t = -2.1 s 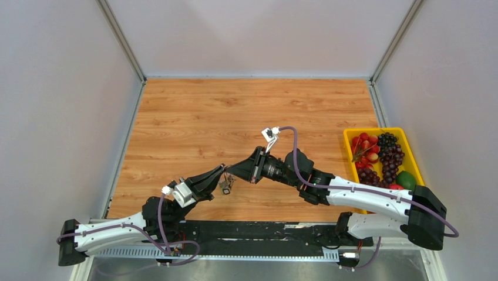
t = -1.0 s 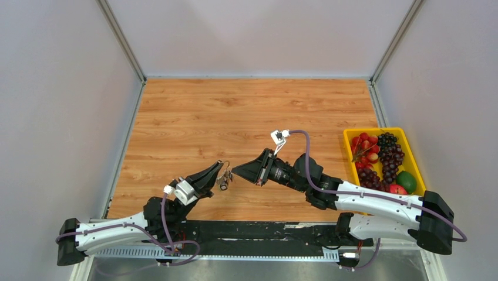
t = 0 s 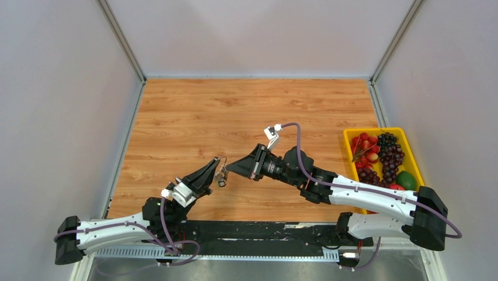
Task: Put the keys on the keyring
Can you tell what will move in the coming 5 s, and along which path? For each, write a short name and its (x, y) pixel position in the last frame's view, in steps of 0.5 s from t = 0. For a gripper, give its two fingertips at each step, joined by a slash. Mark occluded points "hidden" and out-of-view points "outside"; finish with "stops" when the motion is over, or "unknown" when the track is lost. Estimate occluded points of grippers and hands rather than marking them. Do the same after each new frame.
keyring with tagged keys: (222, 175) (222, 175) (222, 175) (222, 175) (222, 175) (222, 175) (222, 175) (223, 174) (223, 174) (224, 179) (227, 184)
robot's left gripper: (218, 159)/(218, 159) (219, 159)/(219, 159) (218, 159)/(218, 159) (218, 160)/(218, 160) (218, 160)/(218, 160) (218, 159)/(218, 159) (220, 159)/(220, 159) (219, 160)/(219, 160) (217, 160)/(217, 160) (220, 162)/(220, 162) (220, 164)/(225, 170)
robot's right gripper: (227, 167)/(227, 167) (223, 166)/(223, 166) (223, 165)/(223, 165) (222, 164)/(222, 164) (221, 164)/(221, 164) (220, 163)/(220, 163) (219, 162)/(219, 162) (221, 159)/(221, 159) (223, 159)/(223, 159) (225, 159)/(227, 160) (227, 163)/(231, 162)

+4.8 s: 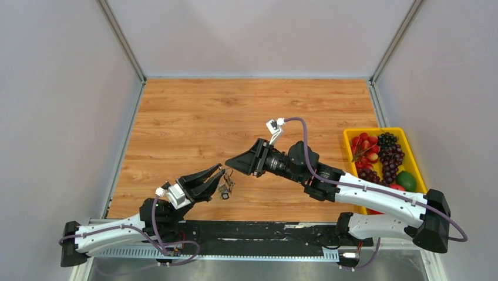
keyring with tagged keys: (226, 185) (228, 183) (225, 179) (231, 197) (233, 204) (233, 204) (233, 204) (233, 204) (232, 205) (230, 205) (236, 202)
robot's left gripper: (220, 164)/(225, 169) (222, 163)/(227, 168) (221, 161)/(224, 165) (223, 165)/(225, 169) (219, 165)/(222, 169) (212, 165)/(217, 169) (208, 167)/(214, 171) stops
robot's right gripper: (226, 162)/(230, 162) (232, 165)/(238, 163) (239, 174)/(247, 163) (236, 188)/(240, 169) (235, 192)/(239, 173) (242, 206)/(247, 195) (248, 219)/(256, 213) (247, 209)/(257, 207) (243, 201)/(252, 199) (242, 192)/(244, 192) (257, 187)/(257, 187)

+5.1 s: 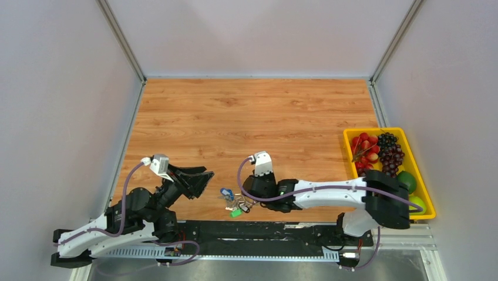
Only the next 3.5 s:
keyring with tagged keys: (238, 202) hidden hidden (261, 157) stops
robot's left gripper: (205, 166)/(214, 171) (208, 165)/(218, 170) (211, 164)/(220, 169) (211, 164)/(220, 169) (209, 162)/(220, 167) (208, 161)/(219, 165) (205, 153)/(226, 162) (203, 141)/(227, 151)
robot's right gripper: (261, 182)/(261, 182) (269, 161)/(269, 161) (269, 134)/(269, 134) (264, 139)/(264, 139) (264, 149)/(264, 149) (251, 151)/(272, 146) (260, 138)/(283, 133) (270, 129)/(294, 125)

